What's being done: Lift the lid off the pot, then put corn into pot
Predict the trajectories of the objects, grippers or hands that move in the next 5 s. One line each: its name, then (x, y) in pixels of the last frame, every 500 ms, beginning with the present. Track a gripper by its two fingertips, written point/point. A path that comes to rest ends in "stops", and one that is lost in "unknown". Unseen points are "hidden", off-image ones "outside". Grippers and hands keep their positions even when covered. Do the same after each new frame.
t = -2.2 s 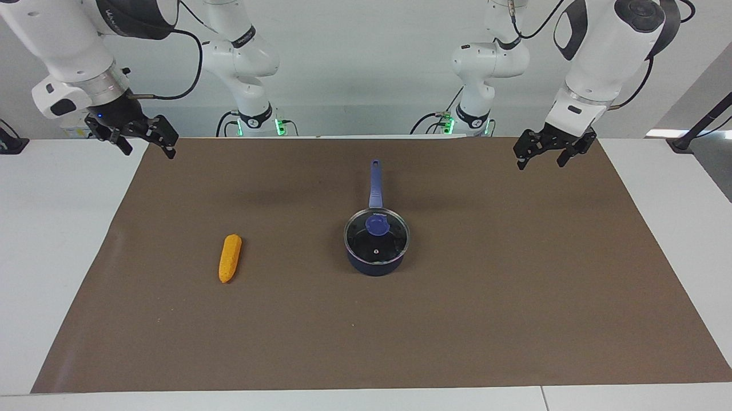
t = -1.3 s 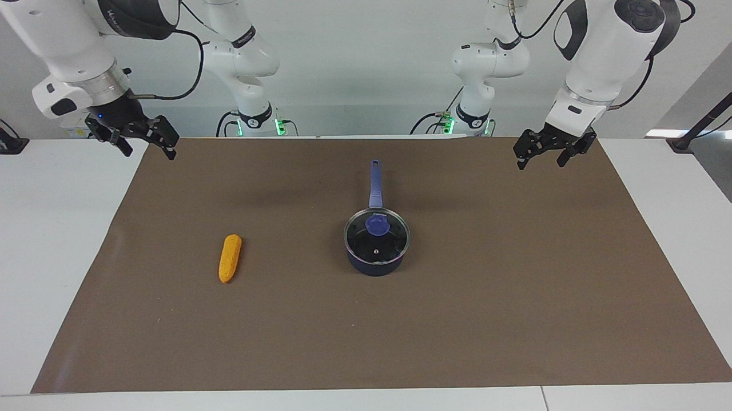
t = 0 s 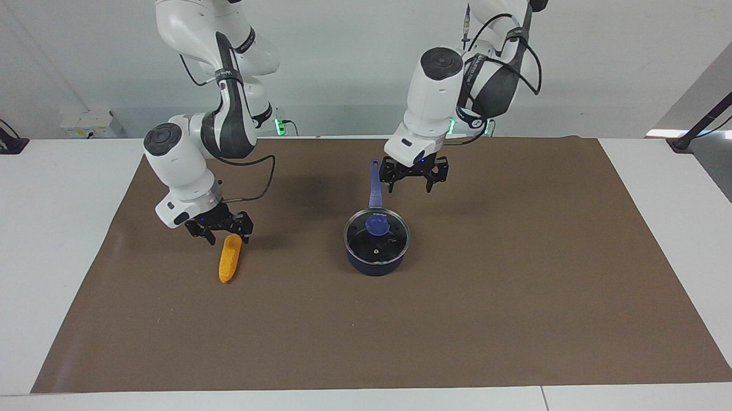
yellow corn cob: (230, 258) (230, 258) (230, 259) (230, 259) (227, 253) (244, 238) (273, 229) (281, 228) (290, 226) (291, 226) (301, 223)
glass lid with blue knob: (376, 235) (376, 235) (376, 235) (376, 235) (376, 235) (376, 235) (376, 235) (376, 235) (377, 235) (379, 231) (405, 227)
robot's left gripper: (392, 191)/(427, 190) (364, 209)/(397, 206) (358, 222)/(390, 217) (360, 225)/(392, 220) (360, 227)/(393, 222) (360, 227)/(393, 222) (361, 228)/(393, 223) (365, 229)/(388, 225) (365, 228)/(387, 225) (368, 224)/(390, 221) (393, 211)/(416, 209)
robot's right gripper: (215, 242)/(245, 241) (219, 248)/(246, 247) (222, 253)/(244, 252) (225, 254)/(238, 253) (218, 240)/(233, 240) (243, 223)/(258, 223) (271, 218)/(286, 218) (271, 219)/(286, 219) (284, 216)/(299, 215) (283, 216)/(299, 215) (289, 214)/(305, 213)

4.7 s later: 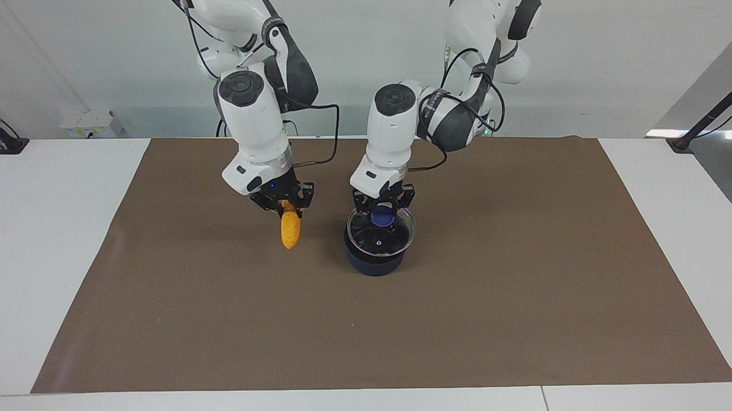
yellow corn cob: (291, 226) (306, 221) (324, 218) (374, 235) (374, 238) (373, 239) (374, 242) stops
glass lid with blue knob: (381, 228) (416, 226) (455, 225) (536, 237) (536, 240) (527, 241) (524, 242) stops
robot's left gripper: (370, 219)/(393, 216) (413, 211)/(437, 209) (480, 219)/(505, 219) (536, 226)/(561, 229) (527, 230)/(550, 233) (517, 233)/(537, 235) (513, 231)/(541, 235) (522, 219)/(556, 224) (539, 195)/(577, 197) (547, 159)/(585, 158) (536, 154)/(573, 153)
robot's right gripper: (283, 216)/(298, 215) (299, 211)/(314, 210) (349, 210)/(364, 210) (365, 227)/(379, 228) (367, 232)/(381, 232) (366, 235)/(380, 235) (359, 234)/(384, 235) (323, 220)/(359, 223) (225, 182)/(265, 186) (174, 151)/(215, 154) (159, 146)/(199, 150)

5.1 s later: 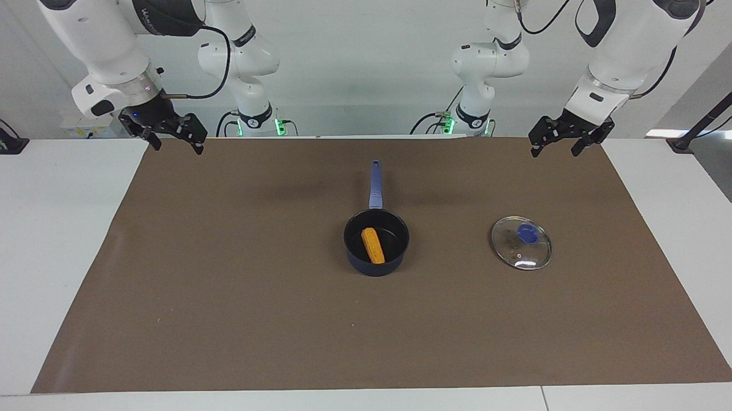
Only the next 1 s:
robot's right gripper: (160, 147)/(199, 151) (144, 148)/(183, 150) (131, 145)/(171, 147)

